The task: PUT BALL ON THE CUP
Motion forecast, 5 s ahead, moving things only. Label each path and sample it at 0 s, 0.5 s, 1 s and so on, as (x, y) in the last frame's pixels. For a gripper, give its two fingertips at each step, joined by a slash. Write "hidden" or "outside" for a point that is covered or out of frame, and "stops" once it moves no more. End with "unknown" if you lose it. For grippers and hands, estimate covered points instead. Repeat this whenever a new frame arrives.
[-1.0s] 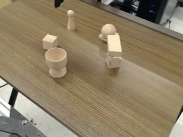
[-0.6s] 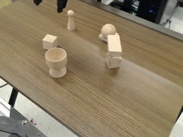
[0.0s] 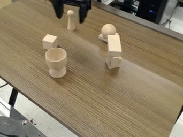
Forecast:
wooden ball: (109, 31) (109, 31) (109, 31) (109, 31) (109, 31) (109, 31) (106, 28) (100, 18) (95, 9) (71, 16) (47, 23)
black gripper: (59, 18)/(81, 23) (79, 22)/(100, 28) (88, 25)/(109, 31) (94, 24)/(114, 30) (96, 26)/(115, 31) (97, 29)/(116, 33) (95, 27)/(114, 32) (90, 20)/(108, 24) (85, 12)/(103, 17) (60, 21)/(80, 25) (35, 29)/(58, 33)

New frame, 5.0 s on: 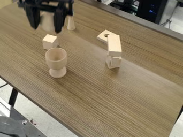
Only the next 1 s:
wooden ball: (47, 23) (47, 38) (48, 43)
black gripper: (35, 29)/(58, 33) (35, 44)/(57, 48) (36, 48)/(57, 53)

